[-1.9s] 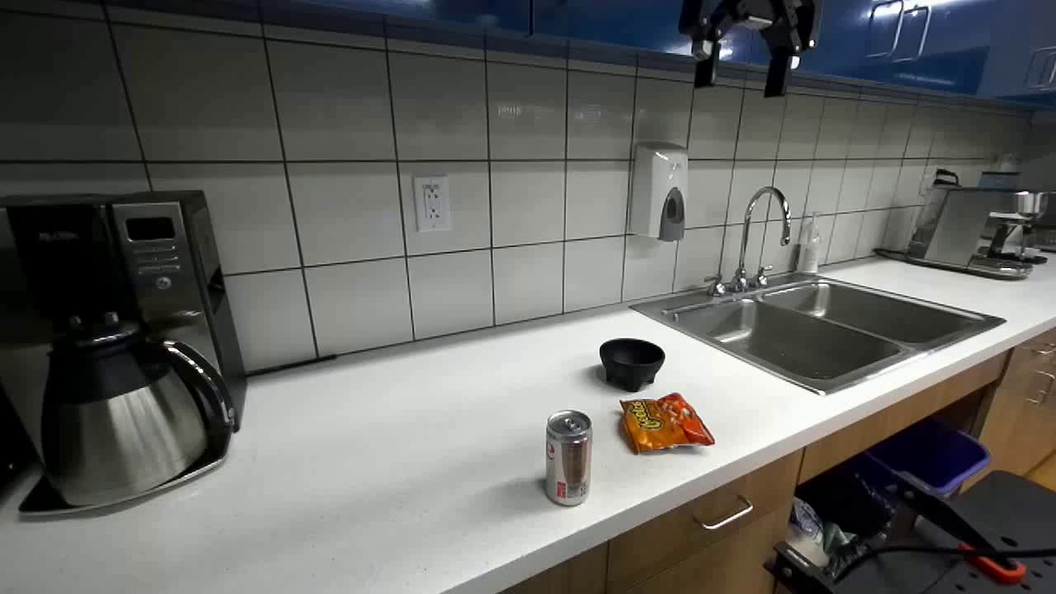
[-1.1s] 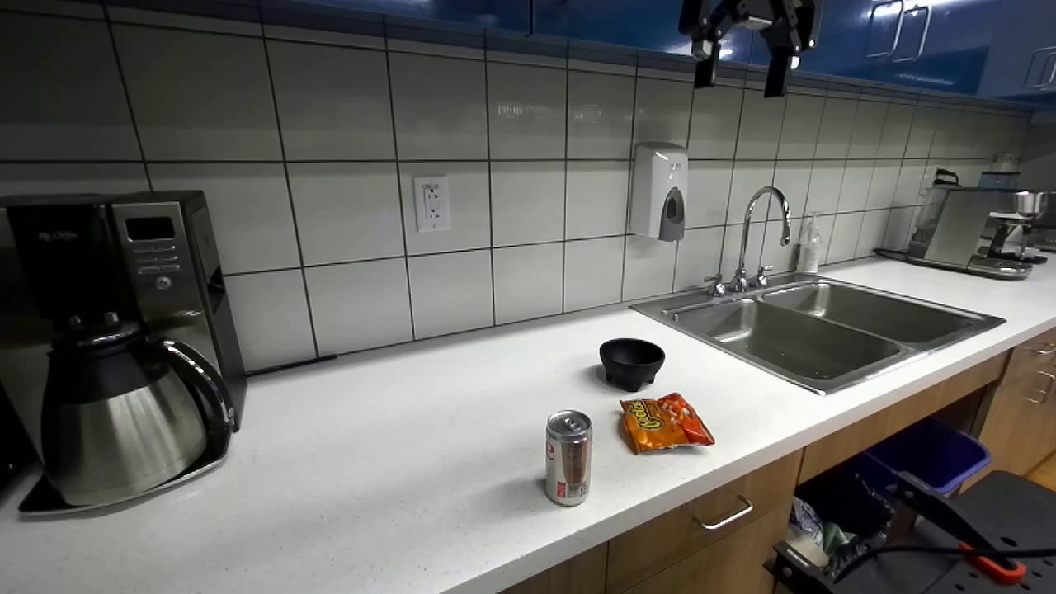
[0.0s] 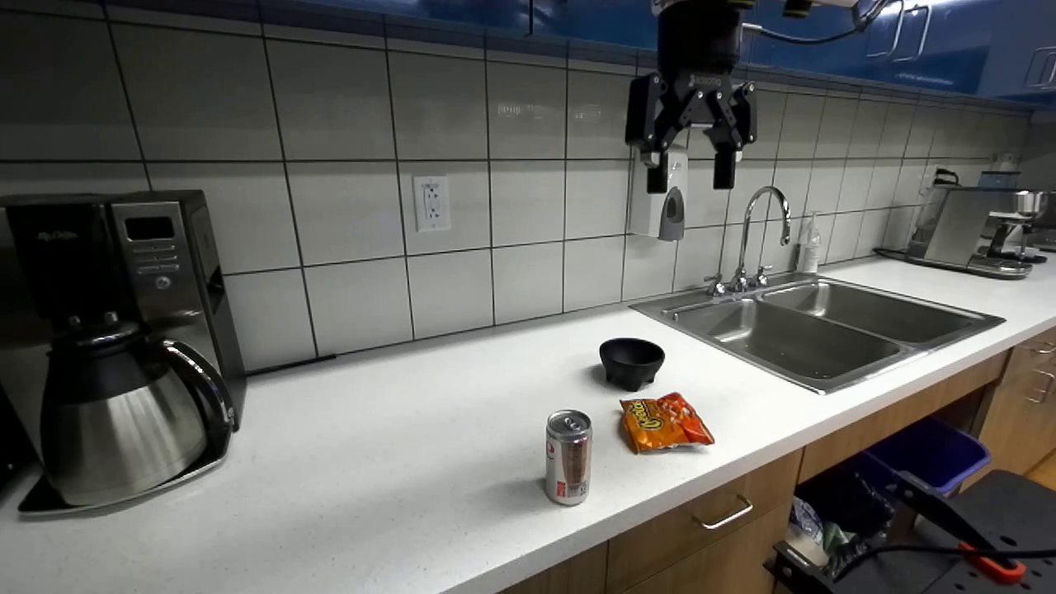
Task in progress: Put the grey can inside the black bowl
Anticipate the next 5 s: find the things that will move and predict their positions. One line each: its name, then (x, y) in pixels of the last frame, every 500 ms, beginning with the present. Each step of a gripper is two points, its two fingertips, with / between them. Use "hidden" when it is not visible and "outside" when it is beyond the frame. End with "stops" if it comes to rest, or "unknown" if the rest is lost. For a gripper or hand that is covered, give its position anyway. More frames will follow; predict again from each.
gripper: (718, 189)/(660, 194) (679, 245)/(622, 257) (653, 293)/(595, 310) (643, 340)/(588, 363) (642, 379)/(588, 407) (631, 406)/(576, 438) (618, 414)/(562, 445) (601, 421)/(545, 451) (591, 426)/(536, 457) stops

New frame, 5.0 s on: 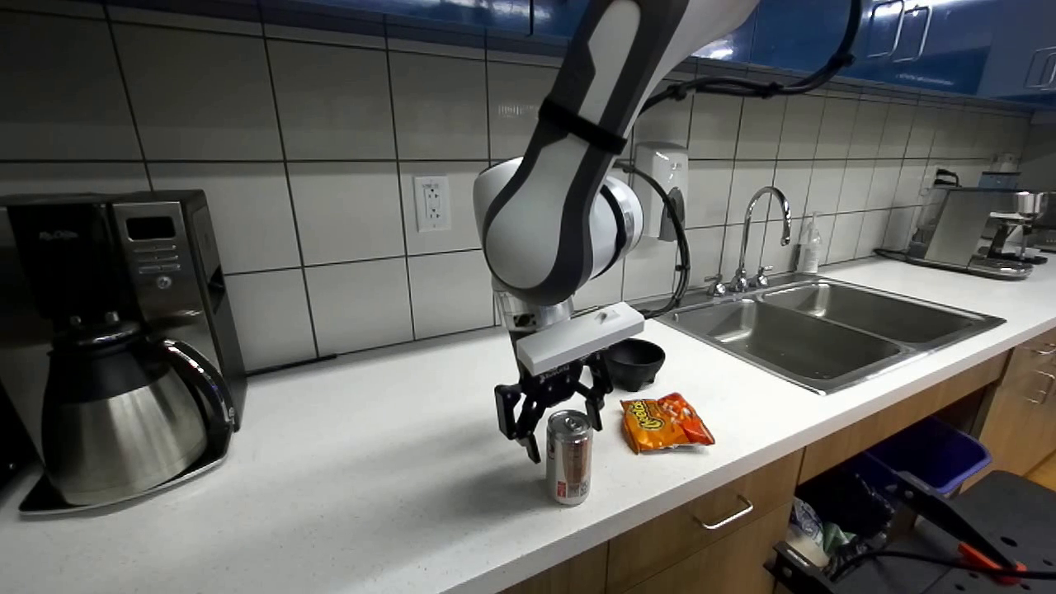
grey soda can: (568, 457) (568, 457) (568, 457) (568, 457) (569, 420) (583, 367) (609, 350) (615, 336) (620, 328) (630, 336) (631, 346)
gripper: (592, 427)/(537, 457) (592, 428)/(538, 458) (590, 434)/(536, 465) (584, 446)/(547, 467) (586, 416)/(550, 433) (594, 356)/(559, 368) (628, 347)/(595, 357) (631, 335)/(600, 345) (634, 323)/(604, 333) (646, 333)/(618, 342) (645, 346)/(617, 356)

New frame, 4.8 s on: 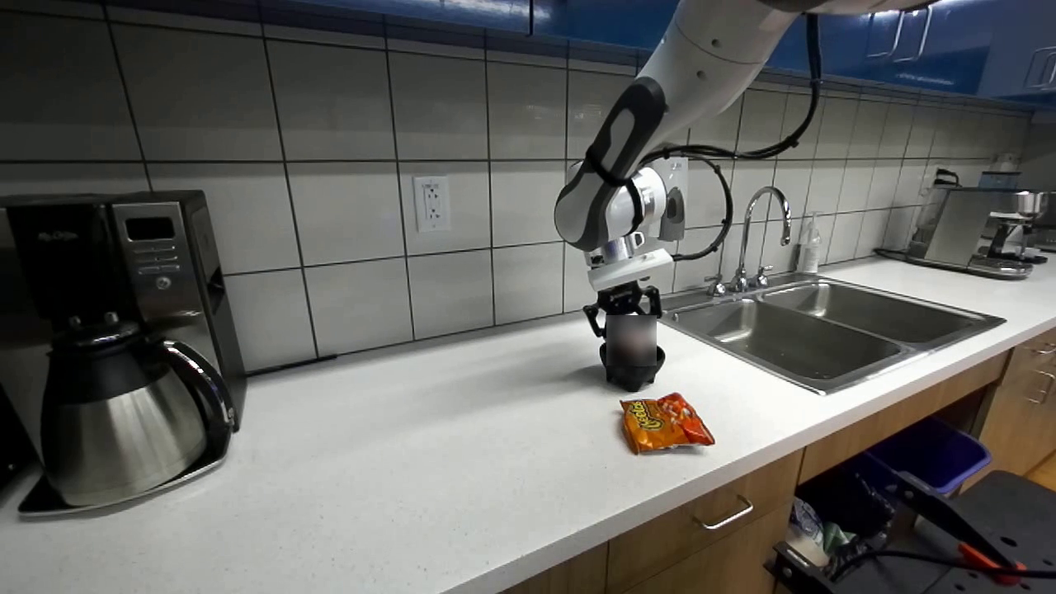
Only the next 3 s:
gripper: (647, 343)/(619, 353) (646, 344)/(614, 355) (649, 332)/(608, 347) (658, 313)/(616, 327) (679, 319)/(632, 335) (735, 342)/(680, 364) (752, 347)/(694, 369)

